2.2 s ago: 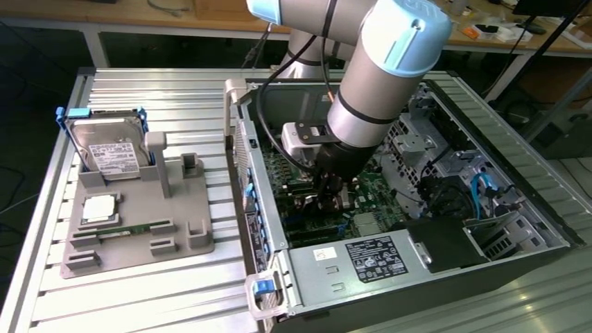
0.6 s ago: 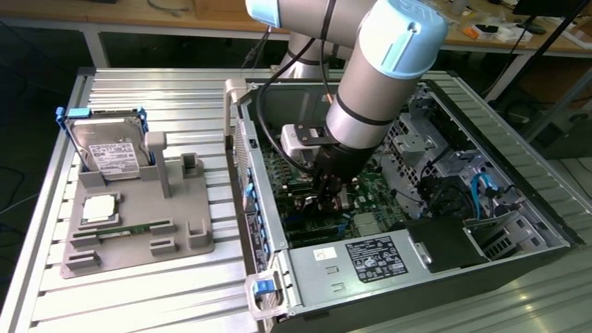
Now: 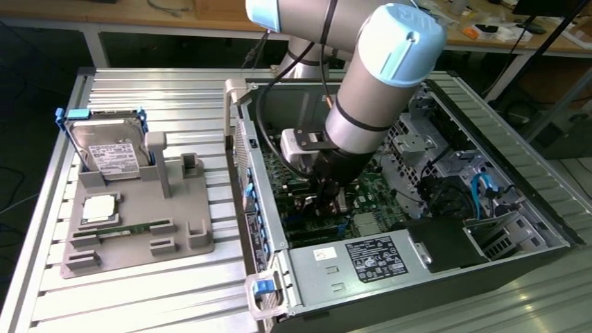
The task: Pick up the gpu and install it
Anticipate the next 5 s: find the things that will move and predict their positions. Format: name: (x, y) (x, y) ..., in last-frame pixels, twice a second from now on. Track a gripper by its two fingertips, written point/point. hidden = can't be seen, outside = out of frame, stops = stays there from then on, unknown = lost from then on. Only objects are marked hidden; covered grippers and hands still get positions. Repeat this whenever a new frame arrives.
gripper: (313, 198)/(316, 210) (312, 195)/(318, 213) (312, 195)/(318, 213) (313, 199)/(317, 210) (313, 197)/(317, 211) (313, 194)/(318, 212) (313, 192)/(319, 210) (316, 185)/(322, 203) (317, 181)/(323, 199) (317, 182)/(321, 194) (318, 185)/(319, 186)

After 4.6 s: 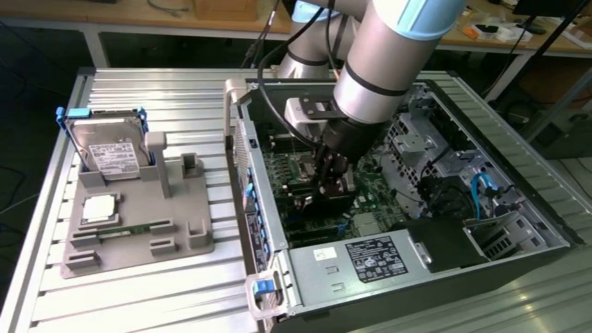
gripper: (317, 182)/(321, 193) (318, 185)/(319, 186) (318, 185)/(318, 186) (318, 185)/(318, 186) (318, 185)/(318, 186) (314, 186)/(314, 186) (309, 186)/(309, 187) (303, 187)/(303, 187) (295, 188)/(295, 188) (291, 189)/(291, 189) (289, 186)/(289, 187)

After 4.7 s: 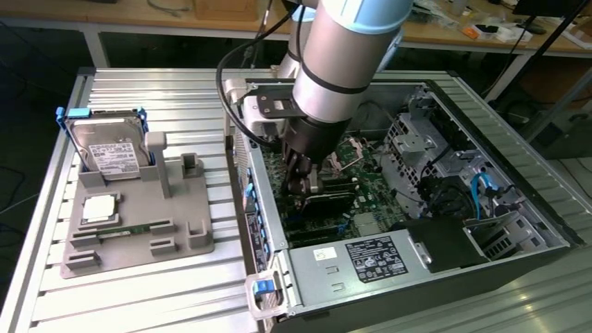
gripper: (290, 188)/(290, 188) (287, 186)/(288, 186) (286, 185)/(286, 185) (283, 184)/(283, 184) (278, 183)/(278, 183) (280, 179)/(280, 179) (281, 178)/(281, 178) (281, 176)/(281, 177) (280, 176)/(280, 176) stops

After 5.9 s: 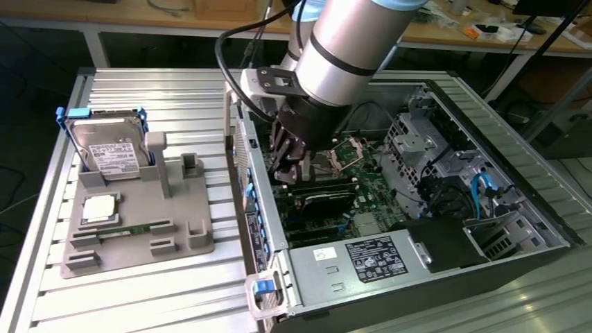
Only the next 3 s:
gripper: (273, 178)/(273, 179) (271, 179)/(271, 179) (271, 179)/(271, 179) (271, 178)/(271, 179) (273, 176)/(273, 177) (281, 176)/(281, 176) (289, 175)/(289, 175)

